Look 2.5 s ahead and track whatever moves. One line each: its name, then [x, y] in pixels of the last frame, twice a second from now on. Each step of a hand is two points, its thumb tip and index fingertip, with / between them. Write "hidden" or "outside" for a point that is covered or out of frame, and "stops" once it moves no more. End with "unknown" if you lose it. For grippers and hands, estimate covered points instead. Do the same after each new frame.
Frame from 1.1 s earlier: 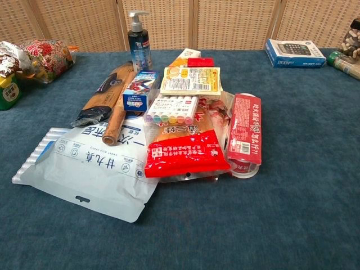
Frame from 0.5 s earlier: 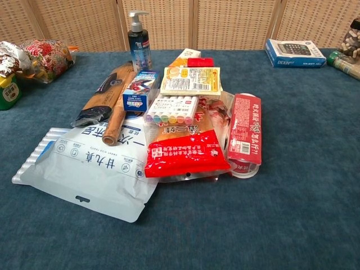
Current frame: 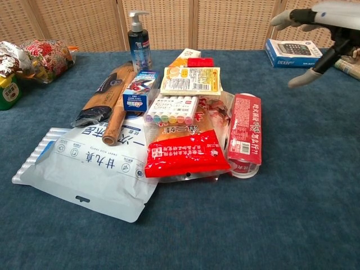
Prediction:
yellow food packet: [191, 81] [191, 81] [191, 81] [191, 81] [198, 82] [210, 57]
right robot hand: [289, 85]/[271, 24] [231, 90]/[215, 36] [195, 100]/[180, 50] [184, 104]/[172, 58] [180, 101]/[176, 59] [184, 74]/[185, 31]

